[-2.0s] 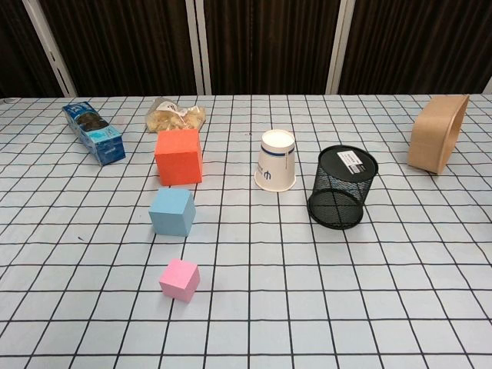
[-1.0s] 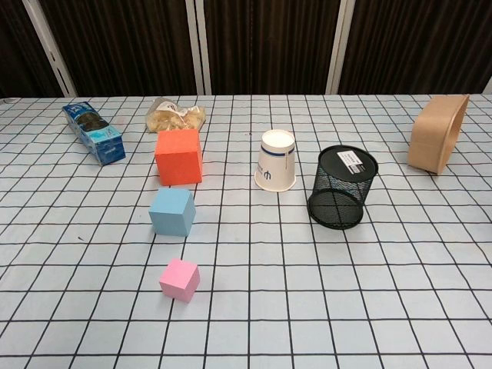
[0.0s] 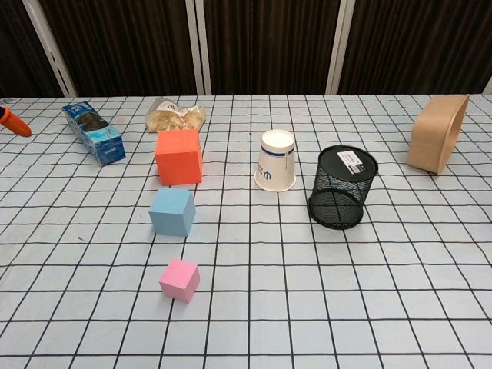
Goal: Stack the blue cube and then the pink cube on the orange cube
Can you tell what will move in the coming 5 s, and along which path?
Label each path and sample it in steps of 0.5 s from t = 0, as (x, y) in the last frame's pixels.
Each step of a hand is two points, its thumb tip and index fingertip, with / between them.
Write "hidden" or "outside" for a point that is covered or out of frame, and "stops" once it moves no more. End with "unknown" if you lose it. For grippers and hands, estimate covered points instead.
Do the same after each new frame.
blue cube: (172, 211) (172, 211) (172, 211) (172, 211) (172, 211) (172, 211) (172, 211) (170, 199) (156, 155) (144, 117) (148, 115)
robot hand with orange fingertips: (0, 181)/(29, 135) (90, 206)/(116, 158) (138, 210)/(160, 163) (151, 211)/(171, 166) (158, 220)/(177, 178) (165, 222)/(182, 186) (168, 221)/(182, 189) (165, 208)/(178, 178) (153, 162)/(161, 133) (144, 122)/(147, 96) (149, 119)/(153, 95)

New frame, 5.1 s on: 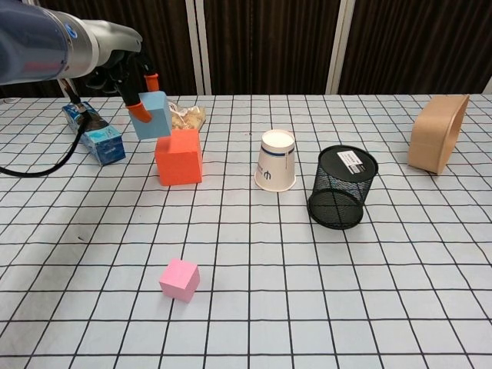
blue cube: (150, 115) (158, 115) (158, 119) (162, 122) (165, 123) (167, 124) (168, 126) (168, 123) (166, 124) stops
robot hand with orange fingertips: (150, 119)/(155, 95) (158, 118)/(161, 95) (158, 124)/(162, 100) (162, 126)/(166, 103) (165, 127)/(168, 104) (167, 129)/(170, 105) (169, 130)/(171, 106) (168, 128)/(171, 104) (166, 127)/(169, 104) (166, 127)/(171, 102) (158, 118)/(168, 90)

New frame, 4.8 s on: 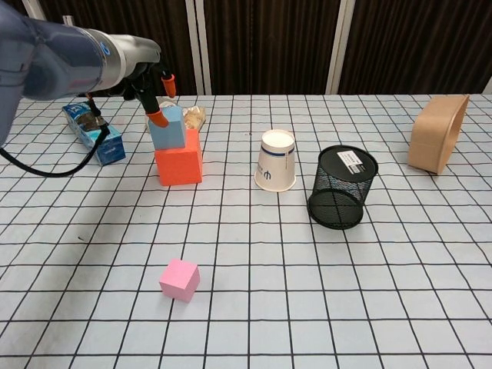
pink cube: (180, 280) (180, 280) (180, 280) (180, 280) (180, 280) (180, 280) (180, 280) (180, 280) (181, 279) (179, 266) (155, 153)
robot hand with orange fingertips: (167, 125)/(172, 97) (146, 108)/(161, 79) (112, 189)/(139, 158) (146, 260)/(170, 229) (169, 284)/(193, 251) (170, 294)/(194, 263) (171, 294)/(195, 263) (169, 292)/(192, 262) (171, 289)/(190, 263) (170, 275)/(188, 249) (147, 161)/(161, 136)

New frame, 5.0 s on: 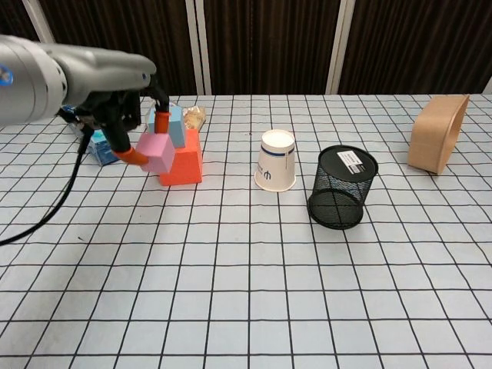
pink cube: (155, 153) (152, 103) (159, 97) (158, 101) (160, 93) (158, 95) (155, 99) (154, 102) (158, 102) stops
robot hand with orange fingertips: (147, 161)/(161, 136) (148, 110)/(154, 88) (156, 103)/(160, 83) (156, 106)/(159, 88) (157, 99)/(160, 81) (155, 99)/(157, 81) (153, 103)/(155, 85) (152, 106)/(154, 89) (156, 106)/(158, 89) (156, 104)/(161, 86) (106, 79)/(121, 55)

